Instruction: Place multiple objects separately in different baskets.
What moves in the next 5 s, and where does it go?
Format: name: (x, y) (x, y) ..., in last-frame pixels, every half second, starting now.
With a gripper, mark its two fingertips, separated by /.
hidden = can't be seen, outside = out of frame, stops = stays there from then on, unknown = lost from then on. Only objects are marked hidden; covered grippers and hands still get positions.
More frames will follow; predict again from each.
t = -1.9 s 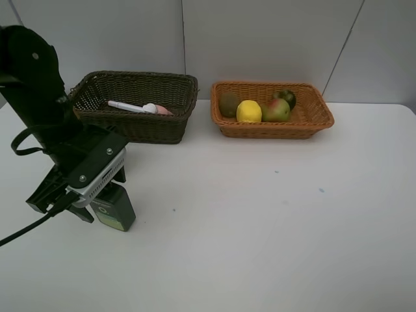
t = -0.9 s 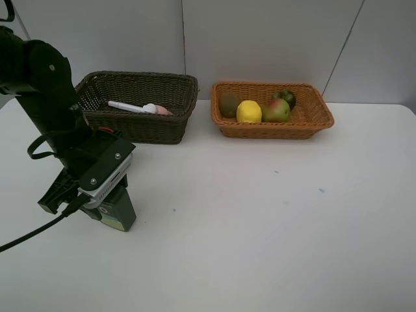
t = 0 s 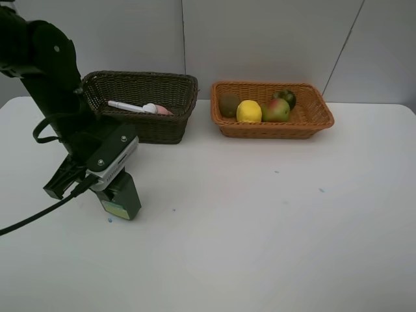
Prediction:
dark green bottle: (118, 190) (122, 107) (135, 51) (140, 39) (132, 73) (122, 96) (109, 101) (99, 106) stops
black robot gripper: (109, 199)/(124, 179) (114, 117)/(126, 93) (126, 58)/(139, 40) (132, 43)/(145, 32) (127, 78)/(141, 69) (124, 95)/(140, 90) (126, 89)/(142, 91) (127, 86)/(144, 93) (112, 80)/(140, 89) (88, 84)/(119, 98) (72, 117)/(108, 132)

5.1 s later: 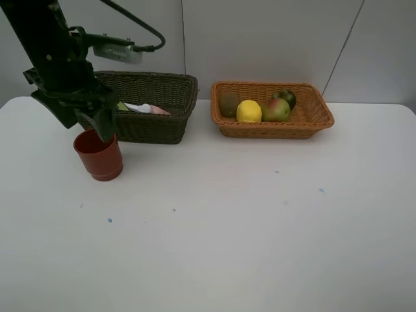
red cup: (99, 153) (99, 153) (99, 153) (97, 156) (93, 156) (79, 122) (78, 54) (104, 45) (125, 79) (127, 84) (132, 88)
black robot gripper: (69, 127)/(107, 141) (86, 148)/(115, 162) (101, 151)/(124, 166) (105, 159)/(119, 170) (107, 163)/(115, 170) (99, 132)/(106, 138) (100, 63)/(109, 69) (122, 51)/(130, 55) (139, 83)/(147, 87) (142, 87)/(150, 91) (142, 87)/(153, 92)

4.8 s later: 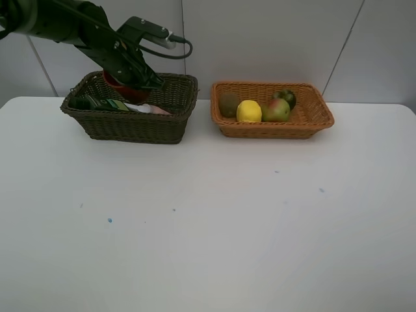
red cup: (127, 84) (140, 96) stops
black robot gripper: (142, 87)/(150, 91) (143, 87)/(161, 93) (143, 87)/(161, 93) (136, 69)/(154, 76) (100, 33)/(117, 41) (65, 6)/(81, 16) outside outside outside outside outside

